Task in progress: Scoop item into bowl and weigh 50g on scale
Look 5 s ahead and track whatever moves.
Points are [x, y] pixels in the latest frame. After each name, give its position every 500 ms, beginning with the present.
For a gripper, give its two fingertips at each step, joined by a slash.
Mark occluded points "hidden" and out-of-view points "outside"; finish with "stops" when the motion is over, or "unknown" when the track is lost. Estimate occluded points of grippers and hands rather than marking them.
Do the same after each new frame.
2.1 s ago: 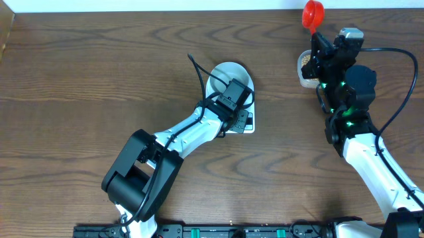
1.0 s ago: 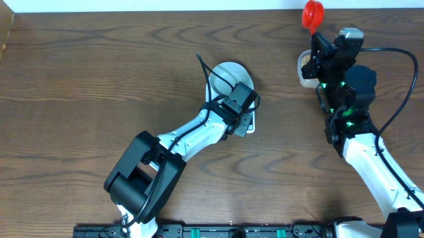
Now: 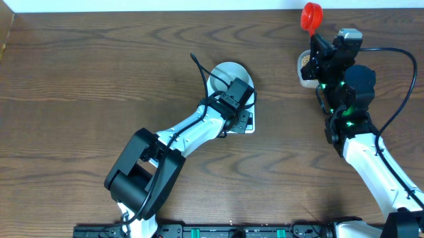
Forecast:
red measuring scoop: [311, 19] [311, 20] [315, 9] [304, 5] [289, 24] [293, 22] [302, 16] [300, 23] [297, 31] [300, 39] [304, 42]
robot's left gripper: [235, 121]/[236, 121] [233, 118]/[234, 118] [192, 83]/[199, 84] [164, 81]/[197, 81] [165, 91]/[198, 96] [160, 92]/[193, 107] [171, 101]/[198, 124] [168, 103]/[191, 130] [165, 97]/[188, 127] stops
robot's right gripper: [314, 37]/[314, 37] [313, 38]/[313, 38] [319, 25]/[319, 25] [307, 20]/[307, 20] [291, 38]/[291, 38] [306, 39]/[306, 39] [309, 30]/[309, 30] [303, 34]/[303, 34] [300, 44]/[300, 44] [311, 46]/[311, 46] [317, 51]/[317, 51]

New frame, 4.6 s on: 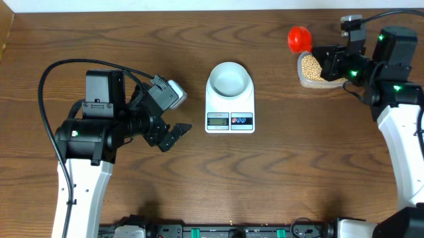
red measuring scoop: [301, 41] [305, 42] [305, 42] [304, 46] [307, 56] [320, 54] [331, 51] [340, 52] [342, 54] [338, 59] [335, 63]
robot's right gripper: [313, 49]/[313, 49] [317, 51]/[317, 51] [317, 51]/[317, 51] [316, 54]/[316, 54] [318, 63]/[318, 63] [333, 57]/[333, 57] [336, 57]/[336, 57] [350, 59]/[350, 59] [343, 66]/[343, 66] [341, 66]/[341, 66] [337, 72]/[337, 72]

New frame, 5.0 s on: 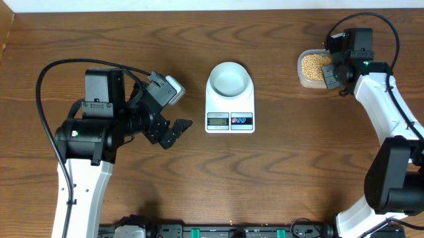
red measuring scoop: [335, 63] [334, 65] [332, 67] [330, 68] [329, 69] [328, 71] [327, 71] [330, 72] stops
robot's right gripper: [337, 72]/[337, 72] [329, 74]/[329, 74] [331, 75]/[331, 75] [329, 75]/[329, 75] [329, 74]/[329, 74] [332, 74]/[332, 74] [335, 77]/[335, 77] [337, 80]/[337, 80] [340, 79]/[340, 79] stops

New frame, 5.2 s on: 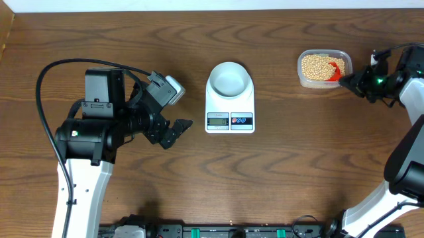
red measuring scoop: [333, 72] [336, 71] [338, 70] [336, 67] [330, 64] [305, 60] [280, 57] [257, 61] [243, 65] [242, 66] [239, 68]
robot's right gripper: [342, 80]/[342, 80] [351, 79]/[351, 79] [351, 77]/[351, 77] [350, 75]/[350, 75] [349, 72]/[349, 72] [339, 65]/[339, 65] [300, 61]/[300, 61] [269, 66]/[269, 66] [260, 71]/[260, 71] [259, 72]/[259, 72] [256, 73]/[256, 73]

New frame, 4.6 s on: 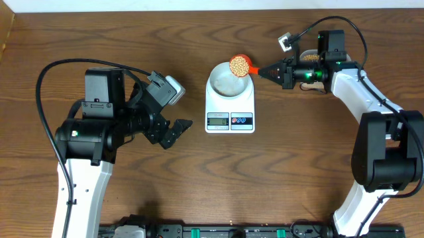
red measuring scoop: [242, 66] [238, 68] [237, 68] [237, 67] [237, 66] [237, 66] [246, 62] [293, 47] [321, 37] hidden hidden
robot's right gripper: [260, 71]/[260, 71] [254, 74]/[254, 74] [254, 73]/[254, 73] [253, 72]/[253, 72] [252, 70]/[252, 70] [251, 70]/[251, 70] [249, 69]/[249, 69] [275, 45]/[275, 45] [339, 61]/[339, 61] [341, 76]/[341, 76] [335, 75]/[335, 75]

